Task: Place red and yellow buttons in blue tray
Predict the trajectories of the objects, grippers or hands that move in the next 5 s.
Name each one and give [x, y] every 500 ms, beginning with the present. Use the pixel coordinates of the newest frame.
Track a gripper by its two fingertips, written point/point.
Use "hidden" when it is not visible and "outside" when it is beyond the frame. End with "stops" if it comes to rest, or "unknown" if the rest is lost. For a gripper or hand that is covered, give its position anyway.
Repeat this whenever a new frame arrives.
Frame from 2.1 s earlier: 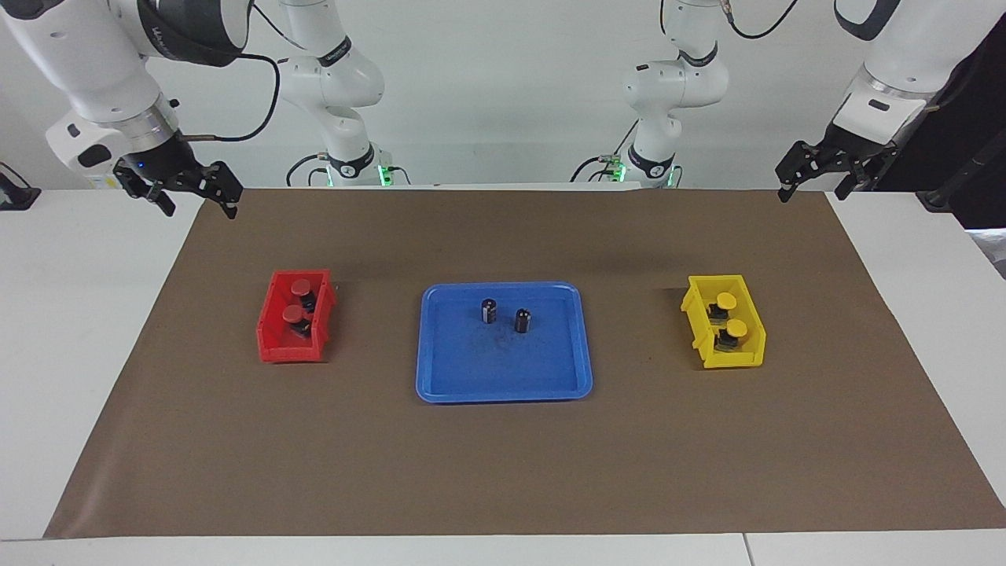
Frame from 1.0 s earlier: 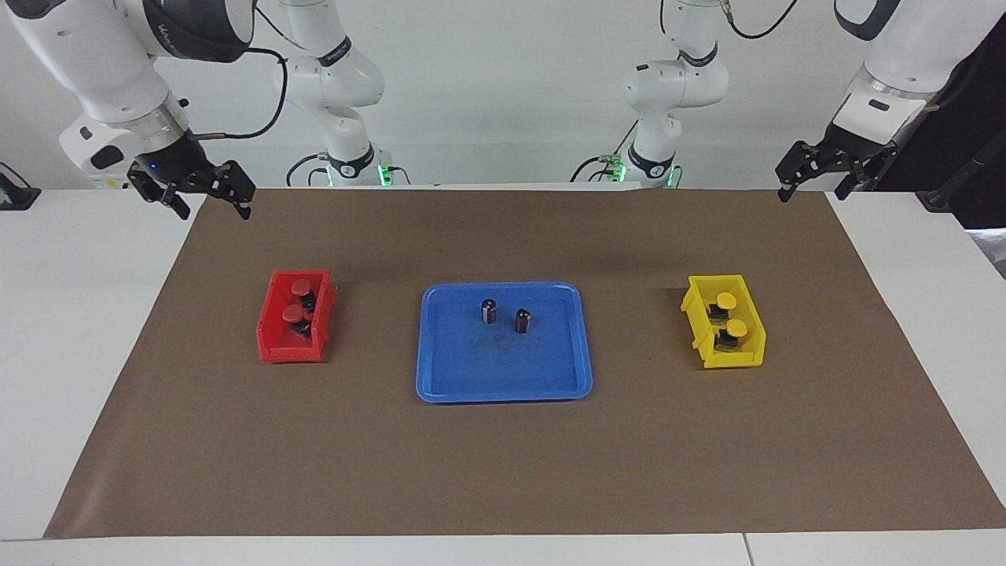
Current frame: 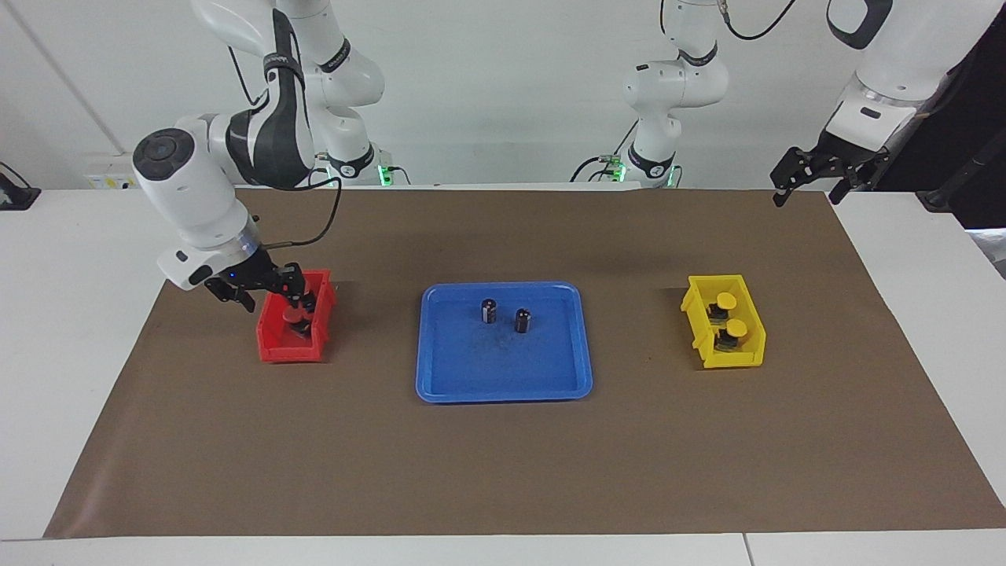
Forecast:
red push button: [297, 319] [297, 319] [297, 319] [297, 319] [297, 319] [296, 316] [323, 307] [443, 326] [486, 359] stops
yellow push button: [722, 308] [722, 308] [722, 308] [722, 308] [722, 308] [722, 308] [722, 308] [724, 302] [728, 283] [703, 281] [628, 305]
robot's left gripper: [782, 202]/[834, 200] [755, 239]/[804, 237] [732, 276]/[777, 274] [722, 292]/[757, 290] [716, 297]/[748, 294] [715, 301]/[744, 298] [708, 307]/[734, 305] [715, 308]/[733, 306] [734, 269]/[754, 267] [695, 276]/[716, 274] [623, 301]/[644, 298]
robot's right gripper: [253, 308]/[294, 305] [269, 324]/[306, 321] [276, 325]/[310, 321] [273, 323]/[306, 317] [276, 322]/[305, 316] [282, 320]/[302, 316] [292, 305]/[315, 300] [440, 322]/[462, 321] [475, 360]/[496, 359] [476, 359]/[496, 358] [470, 357]/[505, 356]

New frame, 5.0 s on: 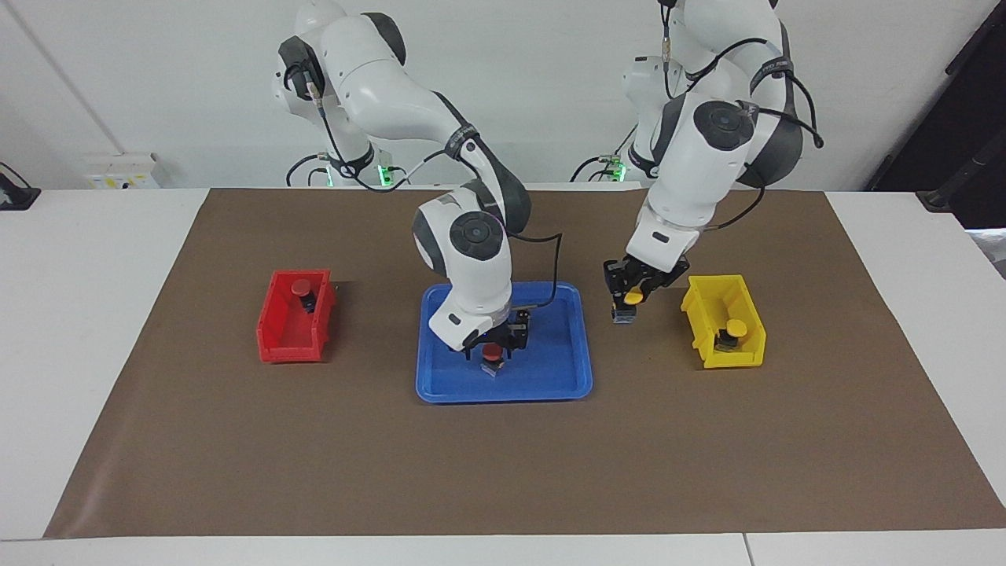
red push button: [305, 294] [305, 294] [305, 294] [305, 294] [305, 294] [305, 294] [305, 294] [304, 294] [304, 292] [369, 309] [458, 364]
yellow push button: [627, 305] [561, 326] [533, 349] [532, 355] stops
robot's left gripper: [623, 301]/[643, 298] [554, 323]/[574, 320] [522, 349]/[541, 346] [522, 357]/[541, 354] [518, 359]/[547, 354] [552, 352]/[597, 342] [682, 306]/[731, 299] [787, 248]/[835, 240] [802, 219]/[848, 212] [785, 217]/[834, 215] [778, 217]/[828, 216]
robot's right gripper: [470, 357]/[505, 356] [384, 328]/[430, 326] [293, 298]/[331, 298] [284, 297]/[317, 296] [282, 294]/[314, 291] [281, 296]/[311, 292] [285, 296]/[313, 293] [291, 294]/[310, 291] [282, 288]/[304, 284] [366, 309]/[389, 307] [443, 363]/[464, 364]

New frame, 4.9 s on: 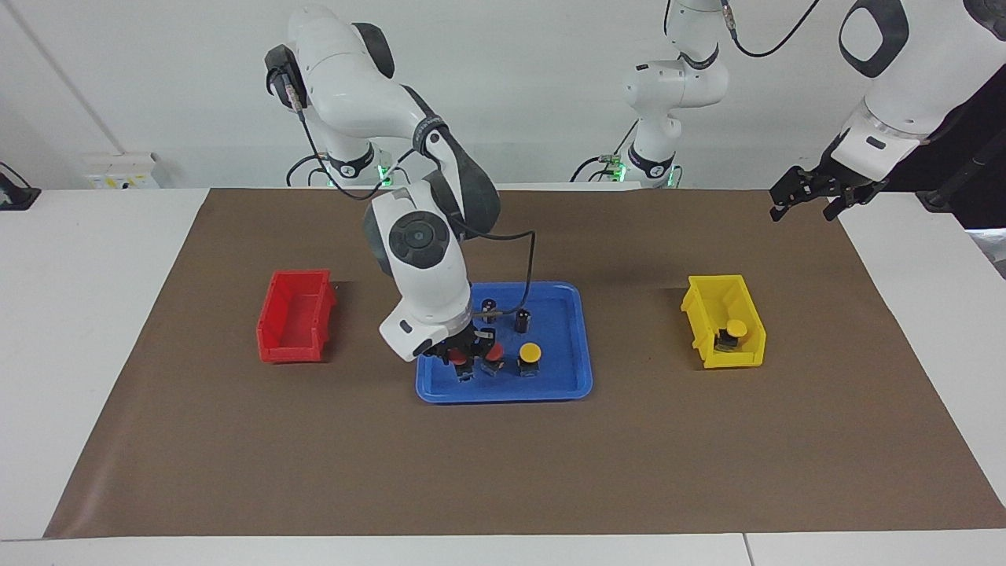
yellow push button: [731, 335] [731, 335] [731, 335] [731, 335] [731, 335] [728, 319] [634, 326] [576, 350] [564, 362] stops
robot's left gripper: [778, 217]/[828, 216] [772, 243]/[821, 242] [717, 310]/[760, 309] [727, 322]/[756, 321] [725, 331]/[745, 330] [723, 314]/[744, 312] [611, 316]/[631, 313] [556, 348]/[575, 344] [554, 360]/[573, 356] [552, 357]/[594, 347] [689, 310]/[738, 297]
robot's right gripper: [446, 362]/[468, 362] [436, 360]/[456, 361] [435, 355]/[455, 356] [424, 353]/[465, 356] [357, 313]/[409, 319] [224, 215]/[282, 219] [178, 199]/[235, 204] [171, 200]/[228, 204] [179, 202]/[237, 206] stops

